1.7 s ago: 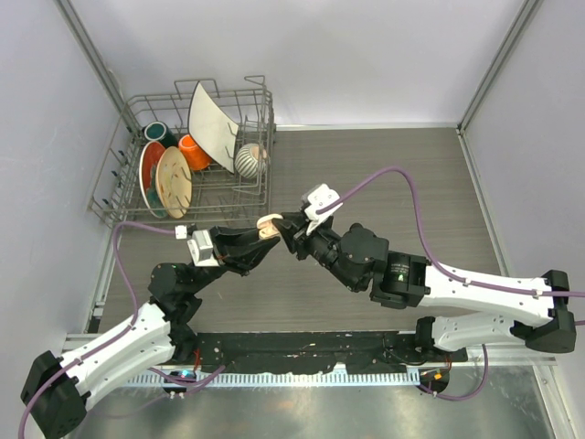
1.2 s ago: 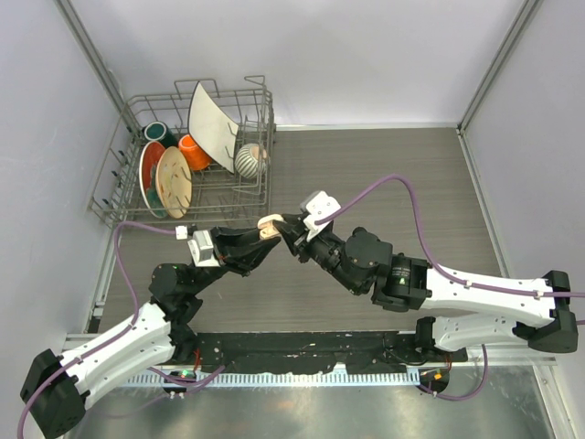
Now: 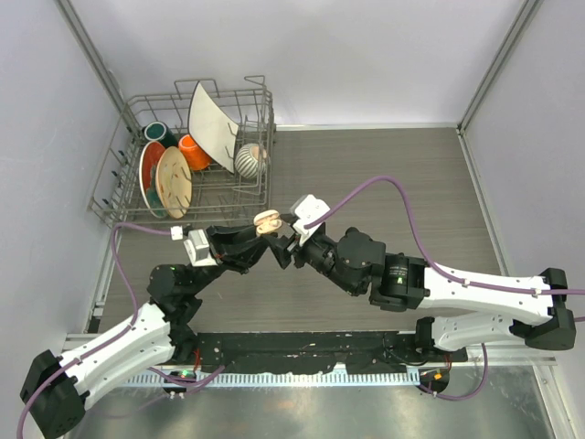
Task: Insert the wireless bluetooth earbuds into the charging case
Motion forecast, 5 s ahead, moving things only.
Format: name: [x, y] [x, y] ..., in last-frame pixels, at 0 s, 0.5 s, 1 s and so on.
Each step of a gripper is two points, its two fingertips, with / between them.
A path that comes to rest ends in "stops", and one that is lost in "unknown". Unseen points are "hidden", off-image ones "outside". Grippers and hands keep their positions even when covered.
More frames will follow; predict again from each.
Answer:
beige charging case: [268, 222] [263, 224] [258, 225] [257, 225] [259, 223] [259, 221] [262, 223] [256, 226] [251, 231] [253, 233] [255, 234]
beige earbud: [273, 223] [269, 225] [264, 226] [263, 226] [264, 224] [264, 222] [268, 224] [262, 227] [257, 232] [259, 234] [262, 235]
robot's left gripper: [269, 223]/[274, 231] [264, 225]/[269, 233] [261, 226]/[266, 235] [262, 225]/[267, 234] [264, 223]/[269, 232] [264, 223]/[269, 231] [267, 224]/[271, 232] [259, 226]/[264, 234] [253, 231]/[259, 239] [256, 234]/[261, 243] [257, 235]/[262, 244]
robot's right gripper: [262, 235]/[280, 216] [290, 209]/[322, 186] [275, 214]/[296, 211] [265, 228]/[274, 228] [259, 231]/[264, 233] [260, 231]/[264, 232] [263, 232]/[269, 232] [303, 222]/[322, 218] [369, 253]/[393, 256] [363, 253]/[393, 258] [370, 260]/[387, 263]

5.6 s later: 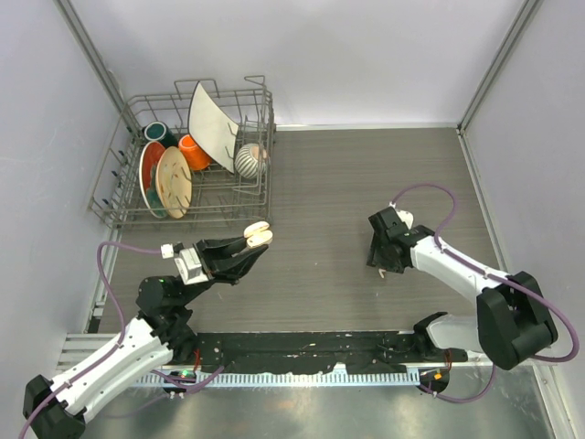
beige earbud: [382, 272] [380, 273] [374, 271] hidden hidden [367, 269] stops
robot's right gripper: [373, 265]/[388, 268] [374, 269]/[387, 273] [368, 268]/[380, 272] [362, 267]/[374, 271] [358, 269]/[370, 273] [367, 266]/[379, 270] [365, 264]/[377, 268] stops

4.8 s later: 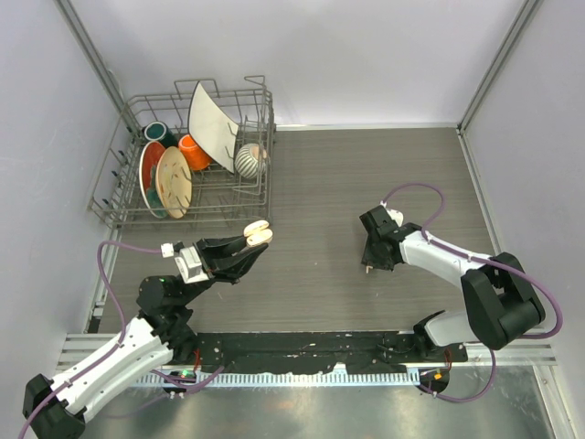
beige earbud: [367, 269] [367, 269] [367, 269] hidden [342, 210] [306, 209] [265, 225] hidden hidden hidden hidden
robot's right gripper: [367, 264]/[375, 266] [368, 264]/[374, 265] [364, 258]/[370, 260] [357, 224]/[363, 225] [345, 203]/[351, 203] [299, 202]/[304, 200] [263, 223]/[269, 219] [254, 222]/[260, 218] [252, 225]/[259, 222] [252, 226]/[258, 222] [252, 231]/[258, 228]

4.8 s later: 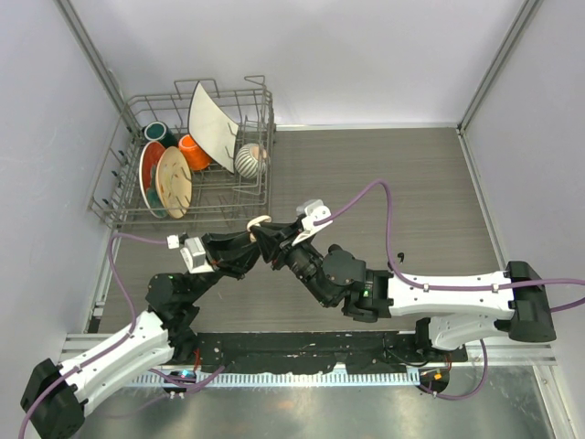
beige charging case: [260, 229] [258, 230] [258, 229] [256, 229] [259, 235] [267, 240] [272, 241] [273, 252] [273, 266] [275, 277] [287, 272]
beige earbud: hidden hidden [254, 232] [252, 233] [255, 239] [261, 245] hidden hidden hidden hidden hidden
robot's left gripper: [263, 229]/[268, 236] [260, 230]/[264, 237] [260, 230]/[265, 237] [260, 230]/[265, 237] [260, 235]/[264, 243] [271, 241]/[274, 250] [276, 241]/[279, 249] [276, 239]/[280, 245] [275, 273]/[279, 274] [274, 279]/[278, 277] [291, 272]/[295, 269]
robot's right gripper: [253, 227]/[259, 223] [252, 232]/[258, 228] [249, 235]/[259, 229] [245, 238]/[268, 223] [255, 208]/[284, 195] [259, 213]/[287, 203] [275, 239]/[293, 227] [305, 223]/[333, 214] [315, 218]/[343, 213] [313, 218]/[341, 214] [319, 216]/[347, 213]

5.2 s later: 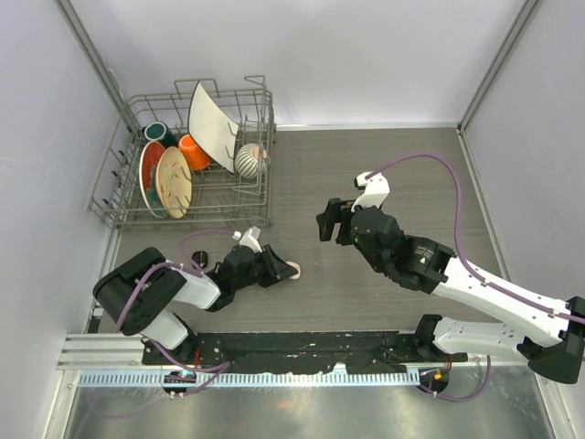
black charging case: [199, 260] [199, 260] hidden hidden hidden [199, 260] [199, 260] hidden hidden hidden [214, 260]
robot's left gripper: [291, 272]/[296, 269] [273, 271]/[284, 267] [236, 260]/[257, 254] [194, 266]/[222, 252] [188, 262]/[217, 245] [188, 269]/[218, 255] [190, 264]/[215, 253] [200, 265]/[217, 257] [197, 268]/[219, 256] [189, 265]/[208, 248] [199, 256]/[208, 246]

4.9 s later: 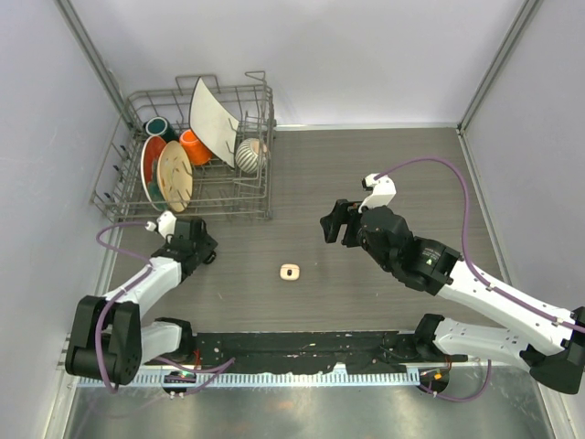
black charging case: [207, 257] [230, 266] [253, 278] hidden hidden hidden hidden hidden hidden hidden hidden
robot's left gripper: [196, 257]/[209, 243] [210, 259]/[214, 254] [239, 276]/[246, 269] [210, 273]/[230, 256] [191, 265]/[215, 246] [197, 268]/[220, 250] [196, 269]/[219, 251] [196, 269]/[219, 251] [196, 270]/[219, 251] [196, 269]/[218, 251] [207, 241]/[224, 235]
robot's right gripper: [323, 219]/[350, 218] [322, 220]/[349, 218] [317, 229]/[343, 227] [287, 267]/[310, 259] [256, 288]/[280, 279] [238, 289]/[261, 280] [247, 283]/[266, 277] [246, 282]/[266, 276] [246, 277]/[265, 273] [259, 279]/[274, 274] [287, 250]/[300, 238]

